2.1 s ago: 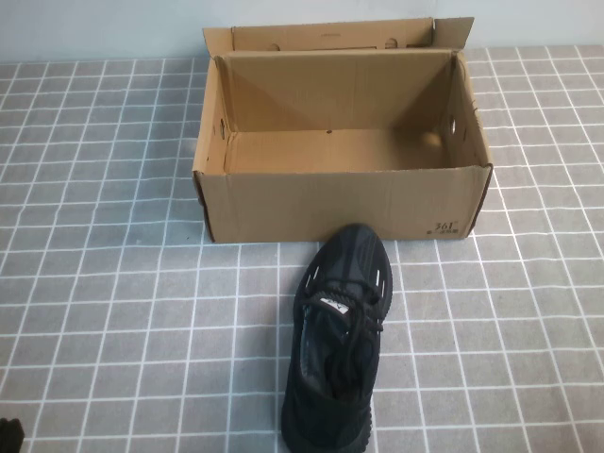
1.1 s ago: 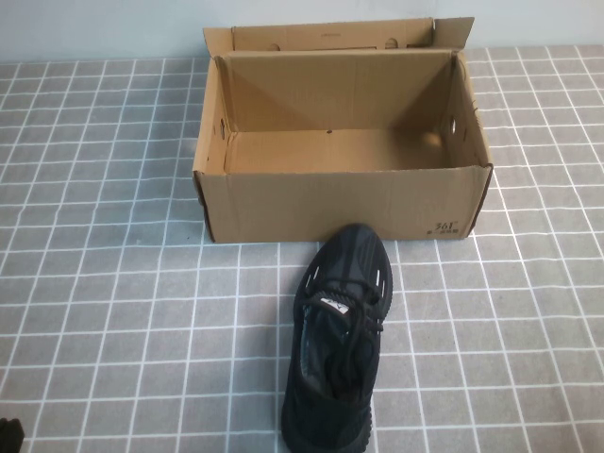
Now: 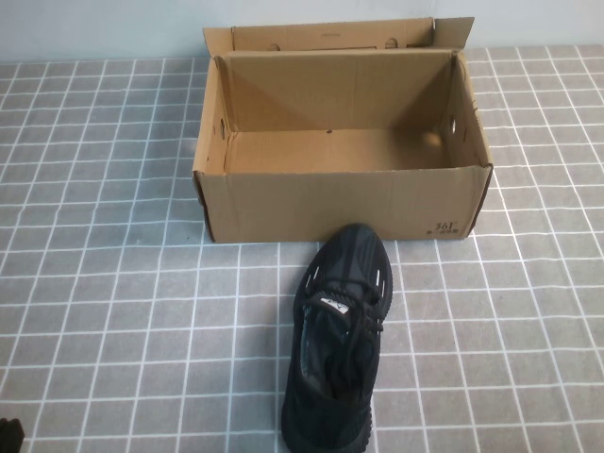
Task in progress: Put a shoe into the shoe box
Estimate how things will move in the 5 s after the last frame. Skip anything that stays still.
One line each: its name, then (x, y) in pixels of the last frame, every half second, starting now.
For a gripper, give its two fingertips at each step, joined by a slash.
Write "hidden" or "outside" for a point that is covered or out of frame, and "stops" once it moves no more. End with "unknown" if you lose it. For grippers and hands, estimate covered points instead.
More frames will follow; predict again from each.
black sneaker: (337, 342) (337, 342) (337, 342) (337, 342) (337, 342) (338, 342) (343, 316) (348, 249) (364, 243) (357, 238) (327, 174)
robot's left gripper: (15, 429)/(15, 429) (15, 429)/(15, 429) (15, 429)/(15, 429) (15, 429)/(15, 429) (15, 429)/(15, 429) (15, 429)/(15, 429) (15, 429)/(15, 429) (15, 429)/(15, 429) (14, 429)/(14, 429) outside (33, 263)/(33, 263)
robot's right gripper: outside (586, 323)/(586, 323) (379, 335)/(380, 333) (309, 322)/(324, 284) (329, 303)/(341, 266) (338, 319)/(345, 296) (369, 296)/(369, 295) (358, 154)/(359, 152) (361, 148)/(362, 146) (354, 154)/(355, 153) (345, 89)/(346, 88)

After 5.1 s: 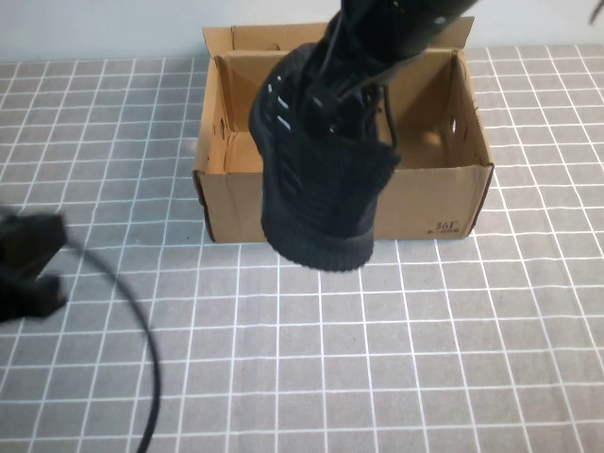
black sneaker: (320, 159) (322, 143) (324, 127) (334, 117) (344, 116) (349, 118) (356, 131) (359, 135) (352, 80) (347, 74) (343, 100)
robot's left gripper: (57, 231)/(57, 231) (236, 117)/(236, 117) (300, 111)/(356, 161) (276, 125)/(336, 155) (295, 129)/(347, 173) (303, 142)/(326, 160) (297, 145)/(303, 151) (293, 154)/(295, 156) (262, 56)/(264, 59) (266, 52)/(268, 54) (275, 76)/(276, 79)
robot's right gripper: (336, 77)/(337, 76) (328, 57)/(329, 56) (342, 52)/(344, 52) (332, 56)/(334, 55) (330, 59)/(331, 58) (331, 62)/(332, 61) (331, 64)/(333, 63) (311, 43)/(330, 35) outside (504, 22)/(504, 22) (551, 43)/(551, 43)

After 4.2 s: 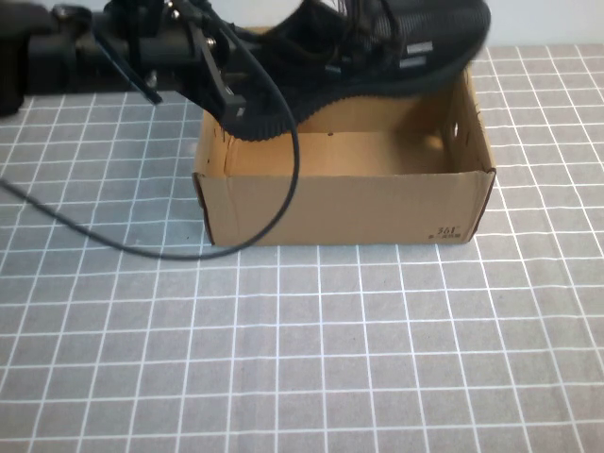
black sneaker: (349, 59) (345, 84) (341, 110) (338, 131) stops
robot's left gripper: (263, 49)/(265, 51) (271, 53)/(272, 55) (277, 85)/(277, 87) (282, 107)/(283, 109) (291, 97)/(292, 99) (292, 84)/(295, 93) (277, 18)/(299, 38) (294, 40)/(315, 41) (323, 83)/(349, 90) (317, 76)/(348, 83) (330, 109)/(359, 112)
robot's right gripper: outside (541, 43)/(541, 43) (550, 44)/(550, 44) (522, 62)/(522, 62) (515, 67)/(516, 67) (505, 71)/(505, 71) (503, 72)/(503, 72) (504, 87)/(504, 87) stops

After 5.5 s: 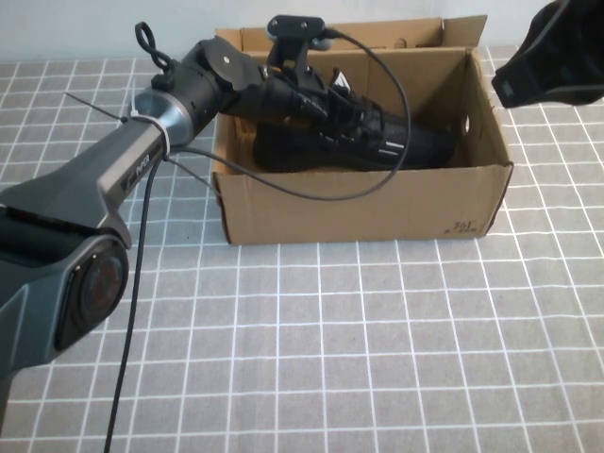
black sneaker: (350, 133) (364, 140) (356, 138) (348, 136) stops
cardboard shoe box: (361, 138) (379, 143) (373, 141) (367, 139) stops
robot's left gripper: (344, 108)/(361, 112) (359, 116)/(360, 116) (338, 74)/(338, 74) (348, 86)/(356, 87) (323, 72)/(348, 75) (263, 37)/(274, 43) (242, 53)/(253, 59) (240, 61)/(250, 66) (214, 57)/(225, 62) stops
robot's right gripper: (503, 91)/(503, 91) (501, 97)/(501, 97) (498, 98)/(498, 98) (492, 100)/(492, 100) (484, 114)/(484, 114) (410, 139)/(439, 124) (388, 174)/(429, 134) (342, 123)/(389, 104) (306, 100)/(350, 93) (310, 103)/(354, 95) (331, 103)/(350, 99)

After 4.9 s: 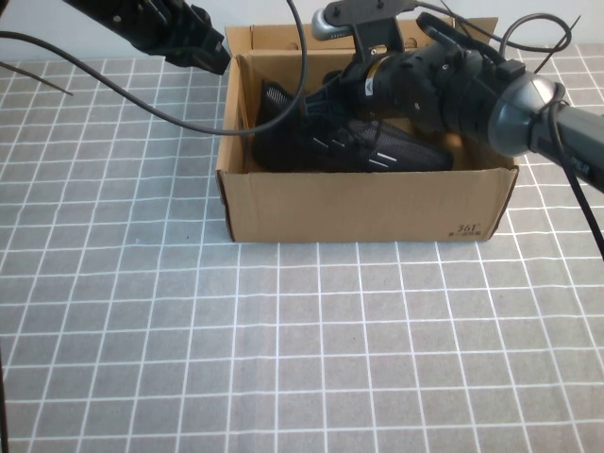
robot's left gripper: (211, 59)/(221, 63) (210, 61)/(220, 65) (210, 62)/(220, 67) (212, 61)/(222, 66) (211, 61)/(222, 66) (210, 62)/(221, 66) (210, 62)/(221, 66) outside outside (56, 58)/(56, 58) outside
robot's right gripper: (326, 102)/(350, 96) (338, 107)/(351, 104) (376, 94)/(381, 92) (406, 147)/(438, 121) (398, 176)/(424, 149) (401, 178)/(428, 154) (379, 112)/(408, 93) (409, 10)/(413, 8) (562, 53)/(564, 52) outside outside

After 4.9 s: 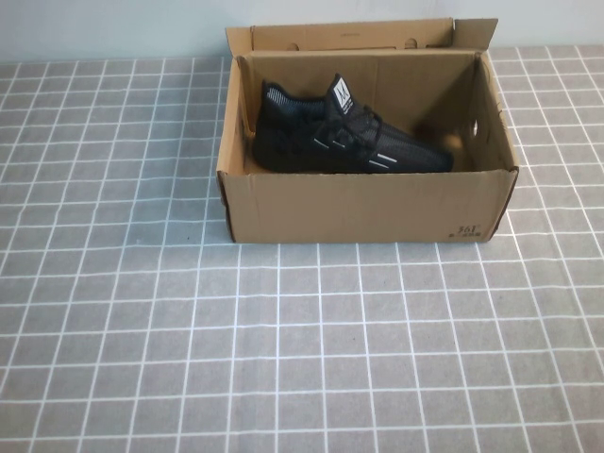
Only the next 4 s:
robot's left gripper: outside (19, 375)/(19, 375) (32, 391)/(32, 391) (39, 396)/(39, 396) stops

